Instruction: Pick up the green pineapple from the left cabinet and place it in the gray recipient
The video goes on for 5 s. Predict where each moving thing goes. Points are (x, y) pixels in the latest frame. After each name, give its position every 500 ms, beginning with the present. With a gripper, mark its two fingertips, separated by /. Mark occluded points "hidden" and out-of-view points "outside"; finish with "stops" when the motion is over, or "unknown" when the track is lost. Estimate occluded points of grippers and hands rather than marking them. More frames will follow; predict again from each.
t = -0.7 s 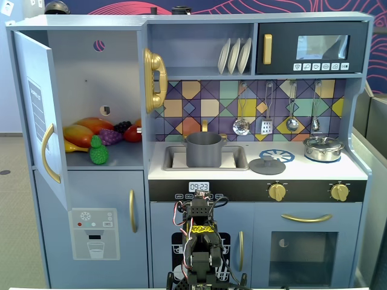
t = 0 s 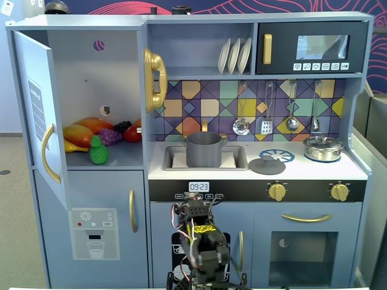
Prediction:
green toy pineapple: (99, 150) (99, 150) (99, 150) (98, 150) (98, 150) (96, 149) (123, 132) (180, 114) hidden hidden hidden
black robot gripper: (189, 196)/(193, 196) (144, 180)/(150, 179) (99, 164)/(106, 163) (91, 160)/(107, 156) (83, 156)/(108, 149) (83, 150)/(102, 147) (110, 133)/(129, 129) (171, 110)/(191, 112) (189, 115)/(205, 115) (190, 134)/(202, 134) (192, 153)/(200, 153)

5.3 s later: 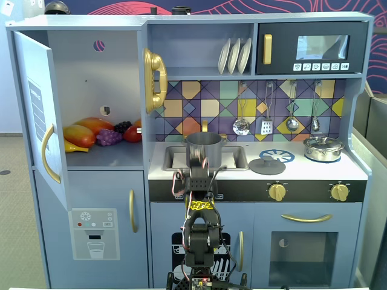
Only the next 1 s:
black robot gripper: (192, 164)/(198, 164) (196, 196)/(201, 196) (200, 198)/(203, 198)

